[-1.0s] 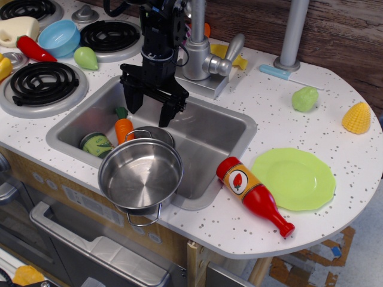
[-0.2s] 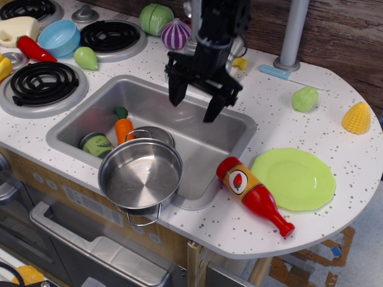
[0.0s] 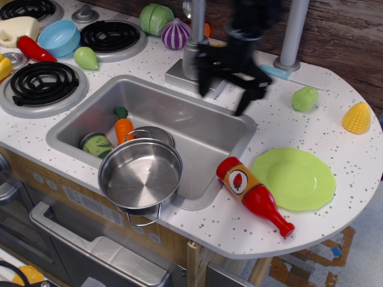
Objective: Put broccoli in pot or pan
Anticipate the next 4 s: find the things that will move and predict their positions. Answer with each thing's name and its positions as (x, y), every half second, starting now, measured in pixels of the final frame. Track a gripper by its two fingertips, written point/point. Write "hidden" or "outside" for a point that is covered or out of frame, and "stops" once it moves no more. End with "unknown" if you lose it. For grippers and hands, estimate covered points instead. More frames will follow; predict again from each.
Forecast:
green toy broccoli: (305, 99) (305, 99) (305, 99) (305, 99) (302, 98) (269, 70) (186, 78) (148, 123) (124, 188)
black robot gripper: (203, 97)/(237, 116) (252, 77)/(287, 93) (278, 79)/(311, 93) (285, 94)/(318, 107) (285, 104)/(312, 113) (250, 74)/(277, 87) (166, 83)/(196, 99) (128, 131)/(162, 143) (102, 158)/(145, 169)

